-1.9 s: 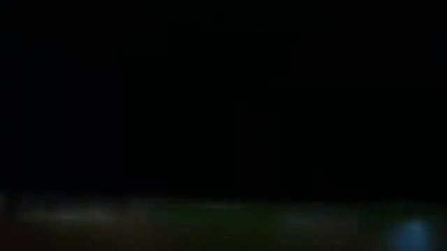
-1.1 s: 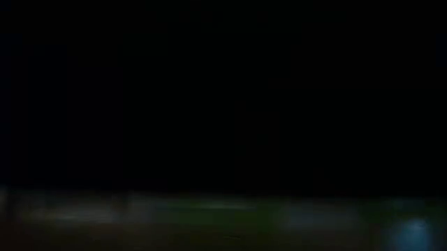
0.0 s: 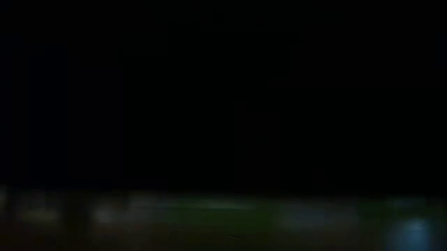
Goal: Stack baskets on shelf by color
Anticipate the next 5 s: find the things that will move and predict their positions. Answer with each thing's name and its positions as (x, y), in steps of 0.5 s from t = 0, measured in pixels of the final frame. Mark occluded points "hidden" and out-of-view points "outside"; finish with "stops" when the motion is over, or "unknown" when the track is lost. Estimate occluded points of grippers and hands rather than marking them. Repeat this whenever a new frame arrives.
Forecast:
white basket: hidden hidden (3, 194) (71, 195) stops

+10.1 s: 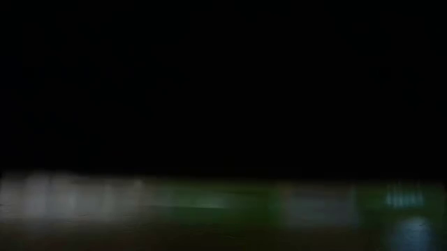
green basket: (223, 202) (223, 202) (223, 202) (215, 200) (187, 194) hidden hidden hidden hidden hidden hidden

